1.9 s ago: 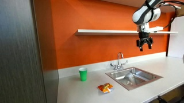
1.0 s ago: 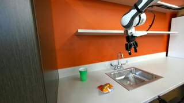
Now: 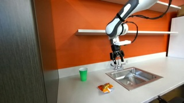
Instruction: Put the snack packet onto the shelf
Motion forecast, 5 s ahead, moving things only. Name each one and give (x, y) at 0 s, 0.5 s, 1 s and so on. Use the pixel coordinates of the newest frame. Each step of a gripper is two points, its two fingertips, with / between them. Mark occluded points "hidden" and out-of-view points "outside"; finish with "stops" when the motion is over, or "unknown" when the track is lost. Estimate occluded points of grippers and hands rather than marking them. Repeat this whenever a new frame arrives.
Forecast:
gripper: (122, 62)/(116, 64) (120, 67)/(113, 70) (120, 70)/(113, 73) (119, 74)/(112, 77) (113, 77)/(107, 81) (112, 80)/(105, 84) (112, 82)/(105, 86) (112, 82)/(105, 86) (112, 82)/(105, 86) (111, 83)/(104, 87) (110, 85)/(104, 89)

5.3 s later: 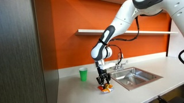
orange snack packet: (106, 88) (105, 88) (105, 87) (105, 86) (104, 84) (104, 82) (108, 74) (111, 66) (110, 61) (107, 53) (106, 45)
gripper: (109, 86)/(105, 89) (107, 87)/(105, 88) (106, 86)/(105, 87) (104, 84)/(103, 85) (103, 85)/(101, 86) (105, 81)/(104, 82) (108, 73)/(107, 73) (112, 65)/(111, 65) (110, 59)/(109, 60) (108, 52)/(107, 53) (106, 44)/(104, 44)

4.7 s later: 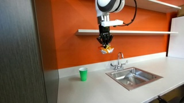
orange snack packet: (106, 50) (105, 41) (106, 34) (105, 27) (104, 25) (102, 25) (99, 24) (99, 26) (99, 27) stops
gripper: (107, 48)/(105, 49) (106, 40)/(104, 40) (107, 33)/(105, 33) (106, 27)/(104, 27) (105, 25)/(103, 25) (103, 25)/(102, 26) (99, 24)/(98, 24) (100, 26)/(98, 26) (101, 27)/(99, 28) (103, 25)/(97, 27) (103, 25)/(97, 27)

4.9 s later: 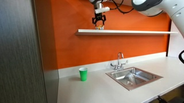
gripper: (103, 25)/(97, 27) (104, 25)/(97, 27) (104, 24)/(97, 26) (105, 23)/(97, 25) (107, 28)/(98, 31) (112, 40)/(103, 43) (121, 50)/(113, 55) (127, 57)/(119, 61) (133, 60)/(124, 63) (138, 62)/(129, 65) (140, 63)/(132, 66)

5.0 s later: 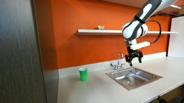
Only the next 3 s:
gripper: (140, 63)/(132, 66) (139, 64)/(132, 68) (139, 65)/(132, 68) (139, 65)/(132, 68) (134, 64)/(128, 67) (132, 65)/(126, 68) (132, 65)/(126, 68)

